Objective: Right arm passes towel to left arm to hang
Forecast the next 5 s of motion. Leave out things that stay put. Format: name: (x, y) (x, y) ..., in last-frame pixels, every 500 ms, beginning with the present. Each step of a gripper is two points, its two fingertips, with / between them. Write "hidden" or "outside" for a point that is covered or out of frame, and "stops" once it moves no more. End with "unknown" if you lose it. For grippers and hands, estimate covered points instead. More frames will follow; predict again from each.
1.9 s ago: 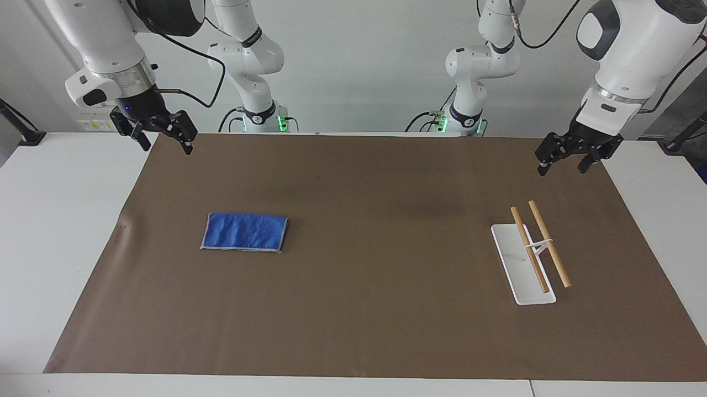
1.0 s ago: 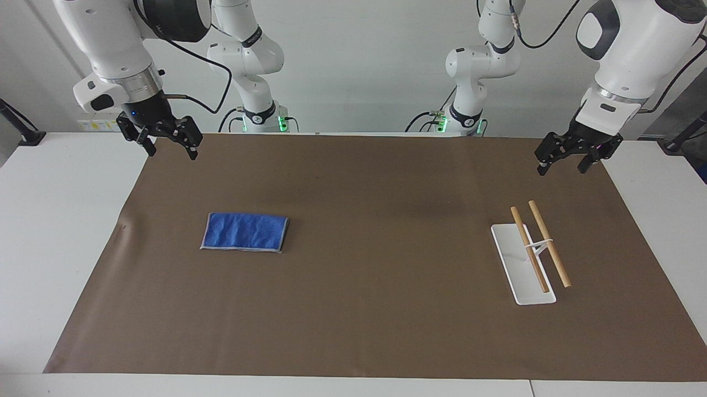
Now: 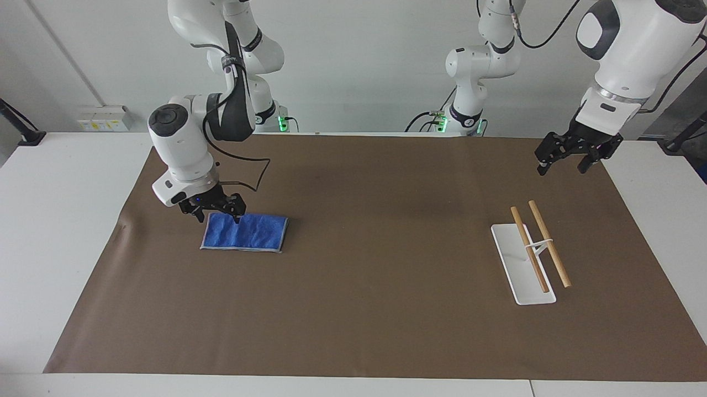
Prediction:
blue towel: (244, 232) (244, 232) (244, 232) (244, 232) (249, 235) (256, 239) (283, 232) (332, 226) (397, 215) (416, 211) (416, 211)
robot's left gripper: (544, 172)/(581, 170) (544, 172)/(581, 170) (543, 172)/(581, 170) (543, 172)/(581, 170) (543, 172)/(581, 170) (543, 172)/(581, 170) (543, 172)/(581, 170) (545, 172)/(582, 169) (548, 172)/(586, 169) (538, 173)/(570, 164) (535, 192)/(553, 175)
robot's right gripper: (203, 220)/(236, 221) (220, 230)/(250, 230) (223, 232)/(253, 230) (227, 233)/(253, 231) (240, 236)/(243, 236) (245, 233)/(246, 233) (270, 225)/(271, 225) (332, 219)/(333, 220) (391, 213)/(391, 214) (403, 206)/(403, 207) (404, 207)/(404, 207)

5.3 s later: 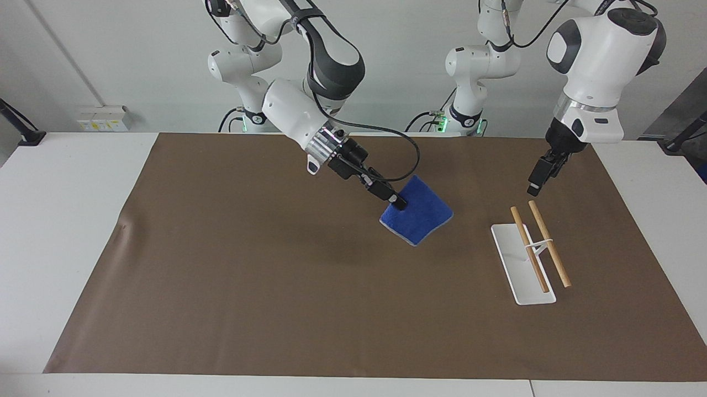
blue towel: (416, 211) (421, 211) (429, 212) (434, 213) (436, 212) (437, 211) (438, 215) (448, 226) (467, 241) (500, 240) (529, 243)
robot's left gripper: (534, 200)/(544, 181) (525, 214)/(519, 195) (502, 225)/(492, 206) (494, 228)/(479, 210) (477, 234)/(463, 217) (471, 236)/(462, 225) (469, 233)/(468, 232) (471, 234)/(471, 233) (496, 240)/(496, 240) (535, 242)/(535, 241) (568, 239)/(567, 239)
robot's right gripper: (404, 207)/(405, 207) (405, 206)/(405, 207) (417, 208)/(417, 208) (421, 210)/(421, 211) (424, 208)/(424, 209) (427, 206)/(427, 207) (427, 206)/(427, 207) (422, 205)/(424, 211) (388, 224)/(401, 224) (312, 260)/(333, 256) (261, 269)/(293, 263)

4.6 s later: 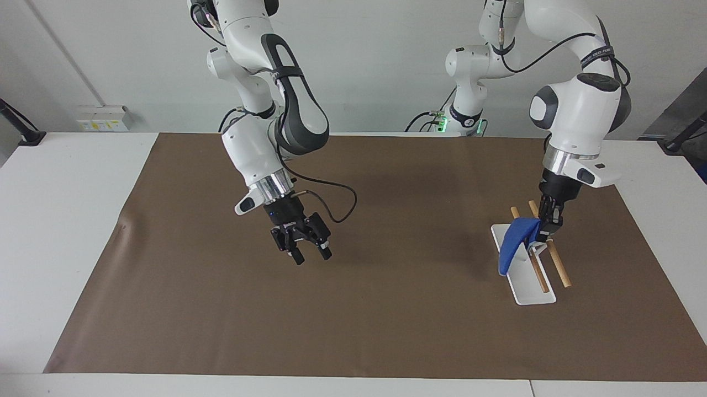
blue towel: (518, 241) (534, 244) (546, 242) (551, 245) (551, 248) (552, 249) (552, 250) (549, 251) (536, 250) (527, 248) (506, 236)
robot's left gripper: (543, 240)/(543, 240) (577, 238)/(577, 237) (593, 235)/(593, 234) (600, 243)/(600, 242) (598, 250)/(598, 250) (606, 252)/(606, 252) (599, 256)/(599, 255) (575, 254)/(575, 253) (563, 246)/(563, 246) (551, 238)/(551, 237) (532, 226)/(532, 225)
robot's right gripper: (302, 263)/(327, 258) (247, 269)/(280, 263) (187, 240)/(224, 240) (146, 187)/(181, 193) (143, 146)/(178, 153) (144, 144)/(178, 150) (147, 145)/(182, 151) (152, 145)/(188, 150) (166, 145)/(203, 150) stops

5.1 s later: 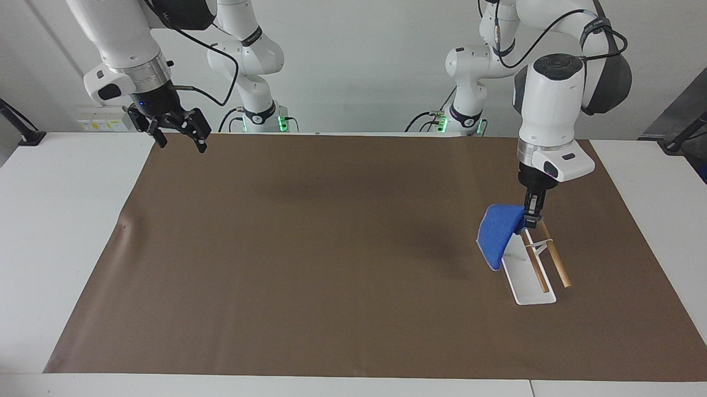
blue towel: (499, 233) (526, 243) (534, 247) (541, 249) (547, 253) (549, 256) (544, 256) (542, 256) stops
robot's left gripper: (533, 226)/(533, 226) (556, 237)/(556, 236) (573, 242)/(573, 242) (591, 247)/(591, 247) (602, 250)/(602, 249) (601, 258)/(602, 258) (591, 270)/(592, 270) (595, 275)/(597, 270) (608, 279)/(616, 261) (603, 260)/(617, 244) (567, 228)/(587, 215)

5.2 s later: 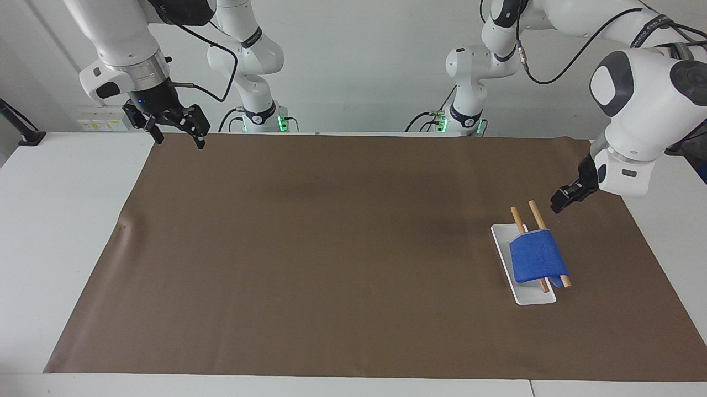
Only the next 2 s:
robot's left gripper: (558, 212)/(579, 201) (555, 161)/(584, 154) (558, 163)/(595, 156) stops

